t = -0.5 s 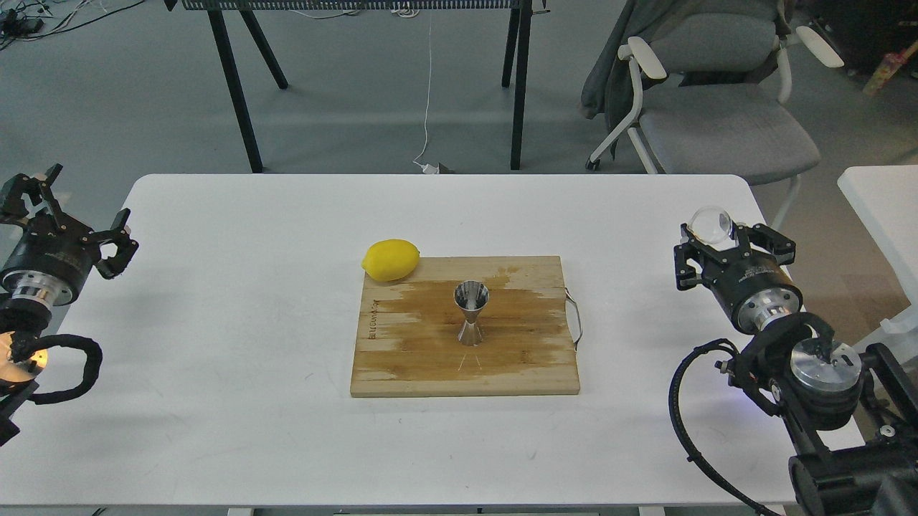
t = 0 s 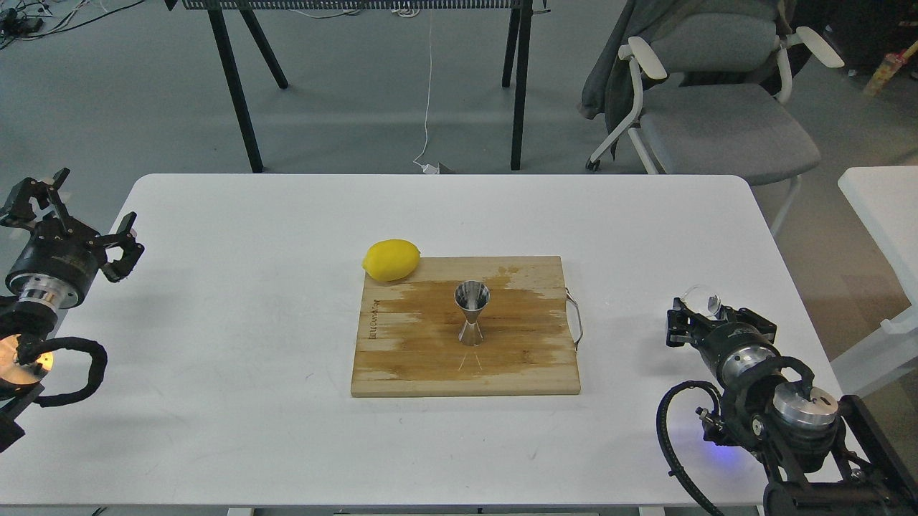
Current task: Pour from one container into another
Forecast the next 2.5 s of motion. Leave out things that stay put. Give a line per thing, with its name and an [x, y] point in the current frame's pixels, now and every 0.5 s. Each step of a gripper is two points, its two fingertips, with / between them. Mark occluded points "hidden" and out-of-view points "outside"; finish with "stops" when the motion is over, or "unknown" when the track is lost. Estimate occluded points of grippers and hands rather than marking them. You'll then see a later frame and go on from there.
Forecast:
small clear glass cup: [697, 307] [684, 322] stops
robot's left gripper: [65, 177]/[126, 217] [64, 181]/[125, 221] [63, 181]/[124, 221] [61, 182]/[122, 221] [36, 189]/[98, 228] [28, 184]/[91, 224]
robot's right gripper: [712, 304]/[682, 304] [702, 314]/[670, 314] [710, 321]/[665, 321] [720, 305]/[662, 306] [754, 209]/[691, 240] [800, 170]/[728, 201]

